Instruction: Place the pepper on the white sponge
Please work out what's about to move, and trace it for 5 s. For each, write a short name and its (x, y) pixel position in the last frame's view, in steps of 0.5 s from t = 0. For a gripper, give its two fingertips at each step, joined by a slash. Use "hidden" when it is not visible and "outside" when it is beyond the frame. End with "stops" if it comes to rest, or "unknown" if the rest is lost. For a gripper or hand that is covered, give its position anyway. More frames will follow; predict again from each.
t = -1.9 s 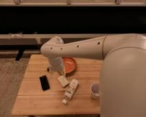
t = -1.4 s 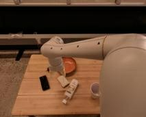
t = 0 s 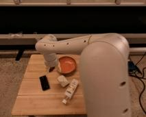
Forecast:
dark red pepper: (51, 69) (51, 69) (51, 69) (51, 69) (51, 69) (50, 69) (54, 71) stops
robot's right gripper: (47, 73)/(61, 72) (41, 69)/(54, 68) (41, 69)/(52, 69) (43, 69)/(54, 69) (45, 70)/(54, 70) (47, 70)/(48, 70) (48, 72)/(49, 72) (47, 73)/(53, 72) (42, 74)/(56, 70) (46, 72)/(60, 69) (48, 71)/(61, 68)

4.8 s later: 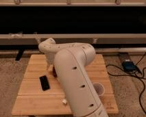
dark red pepper: (55, 71) (55, 71) (55, 72) (57, 73) (59, 75) (61, 78) (63, 79) (63, 79) (65, 80) (67, 79) (69, 78)
robot's right gripper: (47, 71)/(61, 68) (48, 72)/(61, 69) (51, 73)/(58, 71) (54, 72)/(55, 71) (58, 75)/(59, 74) (61, 77)/(62, 77) (63, 79)/(64, 78) (59, 80)/(67, 78) (56, 79)/(70, 77) (55, 79)/(70, 77) (55, 78)/(70, 76)

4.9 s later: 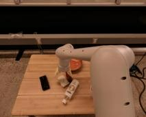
dark red pepper: (69, 78) (69, 78) (69, 77) (67, 78) (67, 79) (65, 79) (62, 79) stops
white sponge: (63, 81) (63, 81) (63, 81) (62, 82) (62, 82) (61, 83) (60, 84) stops
robot's right gripper: (55, 78)/(70, 76) (55, 77)/(70, 75) (58, 76)/(71, 75) (64, 77)/(69, 77) (63, 77)/(70, 77) (60, 77)/(74, 76) (60, 76)/(74, 76) (59, 77)/(73, 76) (55, 78)/(69, 76) (54, 78)/(68, 76) (56, 78)/(64, 77)

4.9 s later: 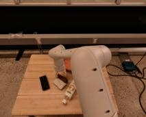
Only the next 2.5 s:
dark red pepper: (63, 79) (61, 78) (60, 78) (58, 80) (57, 83) (57, 84)
white sponge: (60, 84) (57, 86) stops
robot's right gripper: (56, 78)/(65, 77) (59, 77)/(60, 77) (58, 76)/(59, 76) (57, 78)/(58, 78) (55, 81)/(56, 81) (53, 84)/(56, 83)

